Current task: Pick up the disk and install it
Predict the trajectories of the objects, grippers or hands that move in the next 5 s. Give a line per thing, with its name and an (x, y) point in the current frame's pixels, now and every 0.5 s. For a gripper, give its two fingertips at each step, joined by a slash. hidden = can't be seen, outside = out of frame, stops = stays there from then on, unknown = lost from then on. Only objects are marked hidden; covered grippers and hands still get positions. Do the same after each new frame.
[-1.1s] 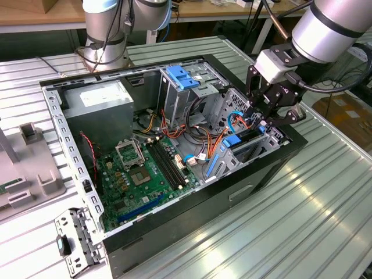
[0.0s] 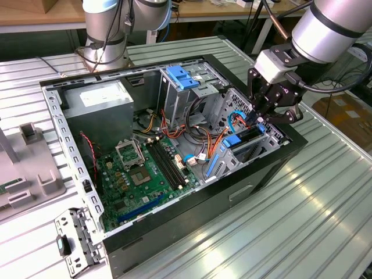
gripper: (251, 120)/(253, 122) (251, 120)/(253, 122) (251, 120)/(253, 122) (251, 120)/(253, 122) (251, 122)/(253, 124) (251, 123)/(253, 126) (250, 125)/(252, 127) (249, 126)/(251, 128) (249, 127)/(250, 129) (248, 128)/(250, 130) (245, 125)/(253, 135)

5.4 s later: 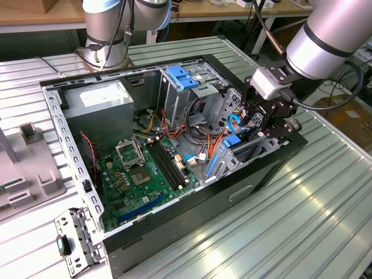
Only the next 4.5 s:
gripper: (245, 124)/(254, 136) (246, 121)/(255, 133) (247, 118)/(256, 130) (248, 120)/(253, 127) (249, 125)/(249, 125) (248, 127)/(248, 128) (247, 129)/(248, 129) (249, 127)/(249, 127) (252, 124)/(252, 124) (256, 119)/(256, 119)

